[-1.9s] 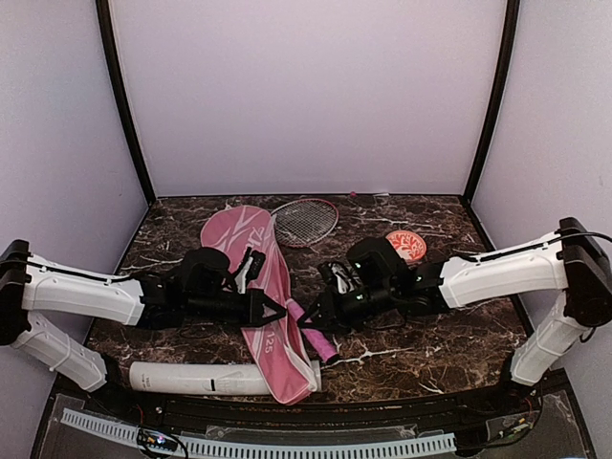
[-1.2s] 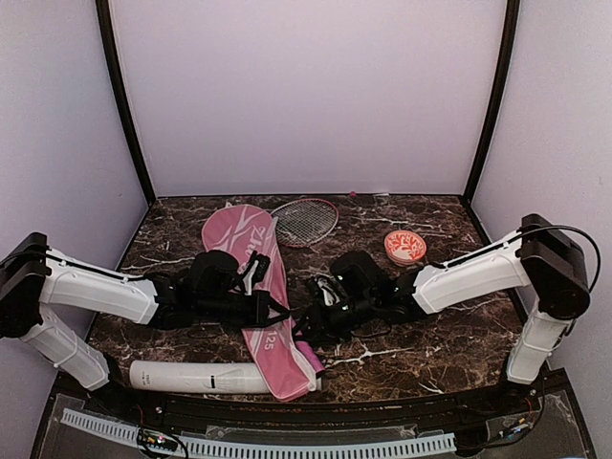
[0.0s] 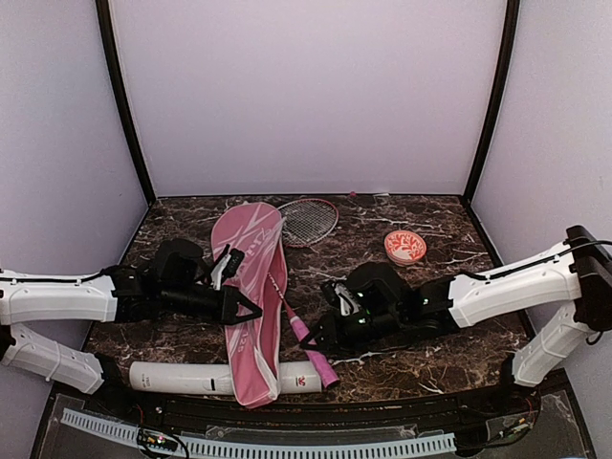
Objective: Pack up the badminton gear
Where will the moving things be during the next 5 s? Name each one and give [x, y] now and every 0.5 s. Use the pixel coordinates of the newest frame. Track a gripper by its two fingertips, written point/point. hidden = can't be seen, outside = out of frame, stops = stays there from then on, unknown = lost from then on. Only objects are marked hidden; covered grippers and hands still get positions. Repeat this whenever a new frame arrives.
pink racket bag: [251, 296] [253, 292] [248, 287] [241, 280] [238, 272] [239, 262] [249, 263] [259, 277] [254, 286] [252, 301] [251, 308]
pink-handled badminton racket A: [278, 292] [277, 285] [267, 283] [254, 277] [248, 269] [248, 259] [259, 260] [270, 274] [266, 283] [265, 297] [264, 302]
robot's left gripper: [260, 313]/[260, 313] [260, 310]/[260, 310] [259, 307]/[259, 307] [257, 302]/[257, 302] [257, 293]/[257, 293] [257, 288]/[257, 288] [279, 294]/[279, 294] [284, 304]/[284, 304] [278, 306]/[278, 306] [275, 329]/[275, 329] [273, 333]/[273, 333]
robot's right gripper: [303, 344]/[311, 346] [290, 327]/[297, 331] [273, 326]/[280, 330] [257, 325]/[265, 328] [250, 316]/[257, 319] [250, 308]/[257, 311] [279, 310]/[286, 313] [280, 320]/[287, 323] [273, 322]/[281, 325] [278, 285]/[296, 293] [284, 287]/[302, 294]

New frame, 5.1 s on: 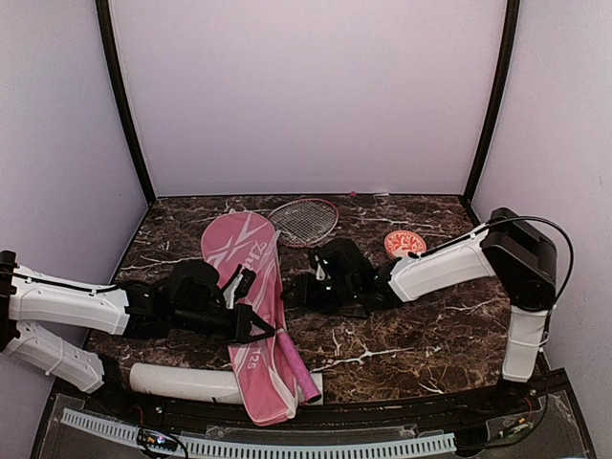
pink racket bag: [251, 308] [251, 308] [265, 299] [301, 283] [320, 276] [320, 278] [319, 279] [315, 276] [311, 273] [309, 268] [308, 264]
pink-handled badminton racket A: [264, 302] [264, 302] [276, 293] [305, 278] [319, 276] [319, 278] [319, 278] [316, 278] [313, 275] [311, 270] [309, 265]
white shuttlecock tube: [227, 384] [227, 384] [227, 380] [228, 373] [228, 372] [228, 372] [228, 372] [228, 368] [229, 360] [230, 350] [231, 343]
robot's left gripper: [273, 333]/[273, 333] [272, 332]/[273, 332] [270, 323]/[270, 323] [281, 293]/[281, 293] [272, 291]/[291, 291] [261, 330]/[285, 334] [258, 347]/[282, 352] [261, 352]/[274, 355] [259, 355]/[266, 357] [249, 345]/[257, 348] [242, 321]/[243, 322]
robot's right gripper: [283, 295]/[300, 301] [272, 303]/[282, 306] [285, 283]/[286, 283] [319, 253]/[319, 254] [329, 256]/[329, 256] [328, 258]/[329, 258] [327, 259]/[327, 260] [325, 261]/[326, 261] [323, 264]/[323, 264] [323, 263]/[323, 263] [313, 265]/[313, 266]

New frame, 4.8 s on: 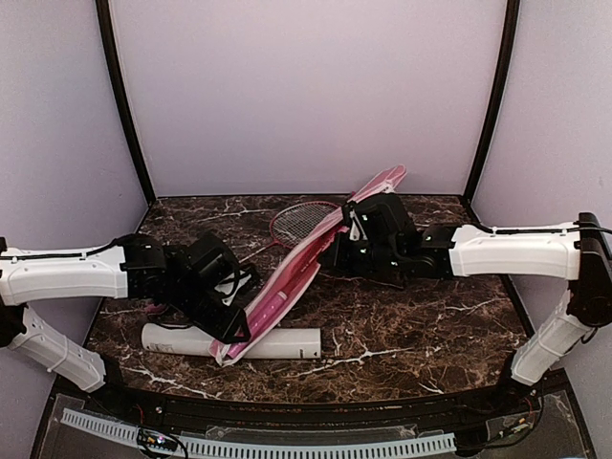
pink racket bag: [308, 262] [309, 269] [309, 269] [308, 269] [308, 270] [312, 273] [320, 277] [330, 282] [343, 288] [356, 294] [362, 293]
pink-handled badminton racket A: [310, 262] [308, 272] [308, 272] [307, 272] [307, 274] [313, 276] [324, 280] [336, 284] [349, 287] [361, 290] [366, 288]
white shuttlecock tube: [231, 341] [230, 347] [230, 350] [230, 349] [230, 352] [229, 357] [229, 361] [228, 364] [228, 367] stops
robot's left gripper: [240, 332]/[248, 336] [242, 312]/[250, 316] [240, 313]/[266, 323] [239, 327]/[255, 333] [238, 317]/[259, 324] [253, 296]/[281, 301] [215, 238]/[243, 239] [185, 273]/[212, 281] [184, 287]/[202, 295] [199, 302]/[212, 308] [203, 299]/[210, 304]
robot's right gripper: [318, 260]/[318, 260] [310, 268]/[311, 268] [311, 267]/[312, 267] [313, 268]/[313, 268] [315, 266]/[315, 267] [324, 272]/[325, 272] [340, 278]/[340, 278] [353, 270]/[353, 270] [362, 256]/[362, 257] [379, 263]/[380, 263] [384, 264]/[384, 264]

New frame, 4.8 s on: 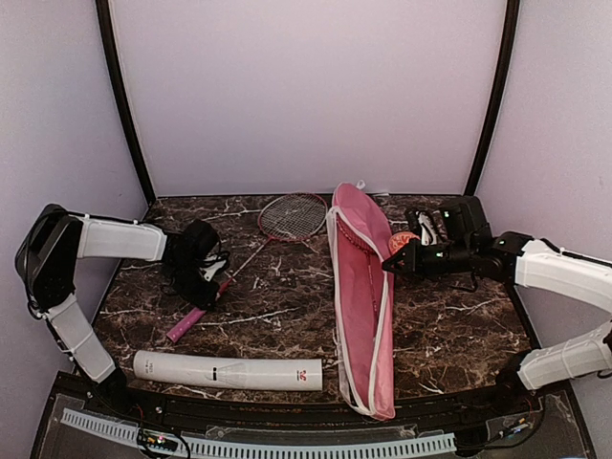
pink racket bag: [362, 296] [360, 287] [359, 277] [357, 268] [357, 268] [360, 268] [359, 268] [358, 269] [356, 269] [356, 267] [357, 264]
pink-handled badminton racket A: [367, 292] [365, 282] [363, 273] [361, 264] [361, 264] [361, 265] hidden hidden hidden hidden hidden
pink-handled badminton racket B: [249, 262] [241, 261] [234, 259] [227, 259] [237, 281] [259, 275] [282, 275] [304, 274] [304, 281] [292, 281] [284, 280]
white shuttlecock tube: [228, 371] [228, 369] [228, 368] [229, 366] [229, 366] [228, 366] [217, 363] [206, 360] stops
red and white patterned bowl: [408, 249] [409, 249] [409, 249] [409, 250] [409, 250] [409, 250] [417, 254] [424, 257] stops
robot's left gripper: [205, 304]/[212, 308] [202, 263]/[210, 267] [194, 276]/[202, 281] [172, 307]/[181, 312] [182, 325]/[190, 331] [205, 317]/[213, 323] [218, 316]/[226, 322] [255, 314]/[263, 319] [251, 326]/[259, 332] [240, 321]/[247, 329] [226, 323]/[233, 331]
robot's right gripper: [384, 265]/[385, 265] [385, 261]/[385, 261] [379, 248]/[380, 249] [373, 233]/[374, 233] [372, 233]/[372, 234] [371, 234]/[371, 234] [367, 235]/[368, 235] [358, 236]/[359, 237] [358, 234]/[359, 235] [355, 237]/[356, 237] [355, 230]/[356, 230]

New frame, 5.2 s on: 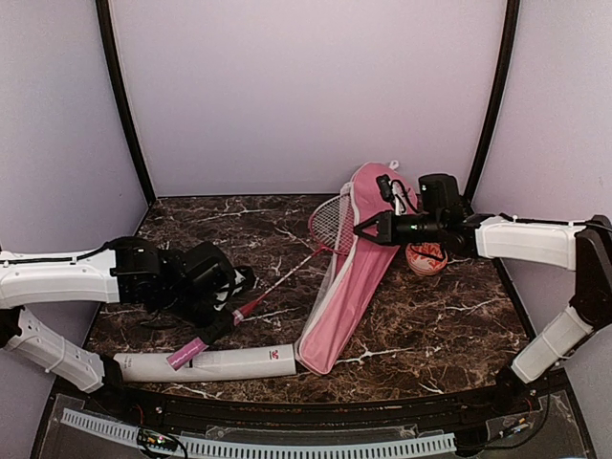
pink racket bag: [358, 262] [356, 267] [357, 266] [356, 272] [335, 284] [333, 284] [333, 284] [333, 284] [334, 282] [335, 273] [342, 280]
pink-handled badminton racket B: [281, 280] [297, 278] [324, 263] [333, 263] [319, 273] [318, 273] [318, 273] [318, 273] [320, 273] [323, 270] [328, 273]
robot's left gripper: [225, 323]/[232, 331] [235, 326]/[242, 334] [275, 313]/[283, 319] [296, 305]/[305, 309] [284, 295]/[309, 303] [260, 326]/[281, 327] [263, 344]/[272, 342] [270, 346]/[275, 345] [278, 341]/[283, 339] [289, 340]/[294, 338] [295, 338]/[299, 336]
robot's right gripper: [355, 231]/[355, 231] [344, 237]/[345, 238] [333, 244]/[333, 244] [330, 243]/[330, 243] [328, 252]/[328, 252] [326, 250]/[326, 250] [326, 250]/[326, 250] [325, 249]/[326, 249] [325, 246]/[325, 246] [322, 242]/[322, 242] [326, 262]/[334, 265]

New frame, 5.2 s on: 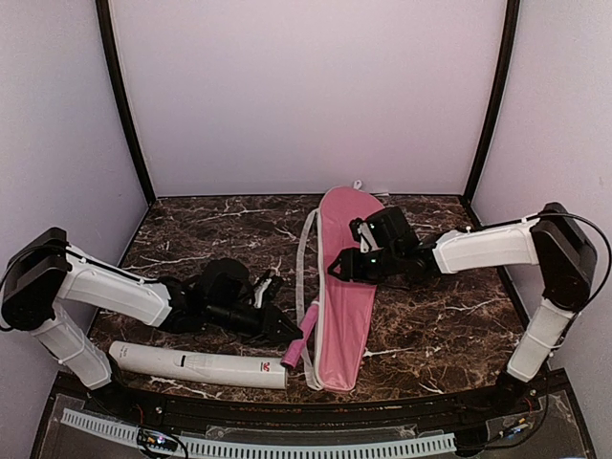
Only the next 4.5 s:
pink racket bag: [345, 284] [347, 284] [348, 284] [351, 286] [357, 291] [360, 293] [362, 294] stops
pink-handled badminton racket B: [331, 275] [332, 275] [333, 276] [340, 278] [351, 284] [356, 288] [359, 290] stops
robot's left gripper: [297, 338]/[301, 336] [298, 338]/[302, 336] [299, 339]/[303, 338] [301, 337]/[305, 336] [312, 343]/[316, 342] [310, 341]/[314, 340] [318, 349]/[321, 349] [325, 352]/[327, 352] [333, 343]/[333, 343] [323, 333]/[329, 333]
robot's right gripper: [329, 271]/[345, 274] [325, 317]/[344, 317] [321, 324]/[338, 323] [335, 317]/[335, 317] [328, 321]/[329, 321] [339, 323]/[339, 323] [338, 326]/[338, 326] [340, 329]/[342, 330] [336, 312]/[347, 311] [339, 328]/[367, 327]

